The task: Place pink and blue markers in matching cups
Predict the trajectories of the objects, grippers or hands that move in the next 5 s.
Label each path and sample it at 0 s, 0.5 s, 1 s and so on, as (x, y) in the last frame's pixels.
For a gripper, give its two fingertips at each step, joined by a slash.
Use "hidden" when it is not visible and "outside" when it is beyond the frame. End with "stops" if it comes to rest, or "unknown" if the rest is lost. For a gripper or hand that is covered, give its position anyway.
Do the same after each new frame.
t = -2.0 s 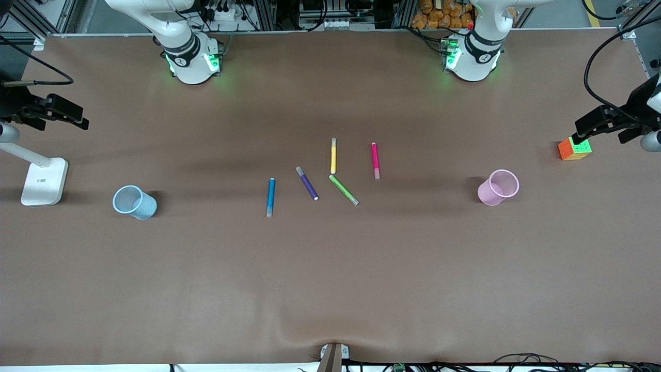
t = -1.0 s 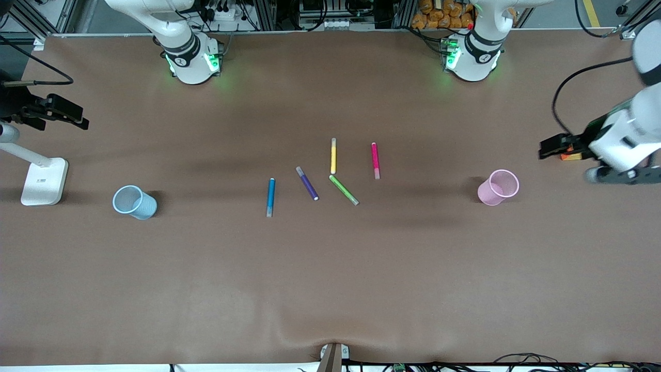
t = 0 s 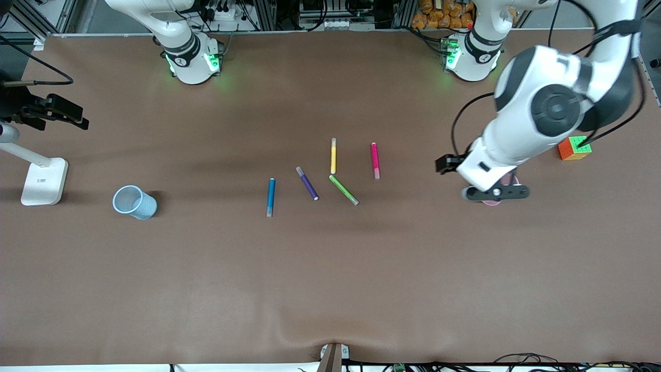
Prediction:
robot's left gripper: (444, 172)/(479, 170) (391, 179)/(422, 176) (379, 184)/(408, 179) (374, 184)/(401, 180) (365, 177)/(386, 173) (372, 174)/(385, 172) (374, 173)/(384, 171) (376, 173)/(383, 172) (378, 174)/(383, 173) (384, 178)/(388, 177) (421, 185)/(425, 184)
robot's right gripper: (46, 127)/(86, 126) (46, 127)/(86, 126) (55, 128)/(94, 126) (94, 138)/(132, 132) (116, 149)/(152, 144) (139, 157)/(175, 153) (161, 171)/(196, 167) (226, 188)/(258, 185) (241, 203)/(270, 201) (255, 207)/(281, 204) (256, 210)/(283, 208)

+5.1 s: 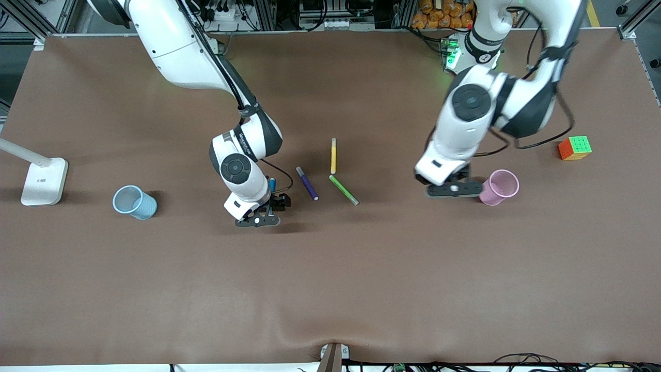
blue marker: (271, 196) (270, 196) (270, 196) hidden (154, 194) (143, 197) (128, 201) (128, 204) (129, 204) stops
robot's left gripper: (432, 187)/(437, 186) (482, 196)/(488, 196) (511, 206)/(517, 207) (506, 203)/(511, 203) (502, 200)/(513, 202) (503, 202)/(537, 206) (509, 202)/(546, 206) (515, 196)/(554, 199) (523, 188)/(563, 190) (547, 167)/(591, 170) (563, 136)/(607, 139)
robot's right gripper: (256, 210)/(283, 208) (264, 210)/(276, 209) (263, 209)/(268, 208) (216, 207)/(222, 205) (169, 206)/(174, 203) (146, 208)/(149, 204) (137, 208)/(139, 203) (131, 215)/(133, 210) (131, 210)/(132, 204) (127, 208)/(131, 192) (108, 208)/(120, 180)

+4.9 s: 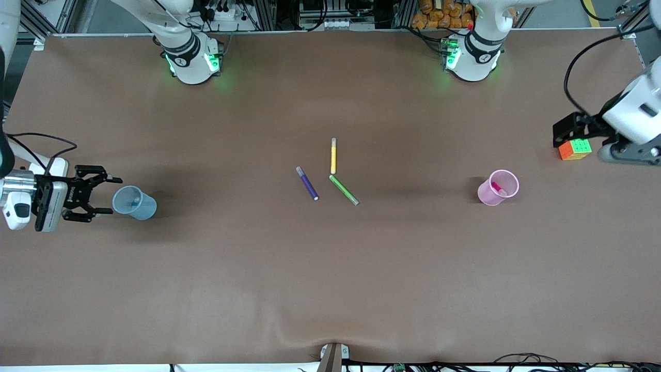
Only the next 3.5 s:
robot's left gripper: (558, 146)/(603, 149) (571, 112)/(616, 114) (584, 112)/(629, 114) (584, 115)/(629, 116) (577, 116)/(621, 118) (578, 119)/(621, 118) (587, 125)/(633, 122) (586, 125)/(631, 123)
robot's right gripper: (113, 210)/(122, 182) (103, 200)/(123, 175) (76, 189)/(107, 173) (48, 171)/(88, 164) (34, 139)/(74, 137) (47, 120)/(87, 120) (43, 116)/(84, 117) (42, 117)/(82, 117)

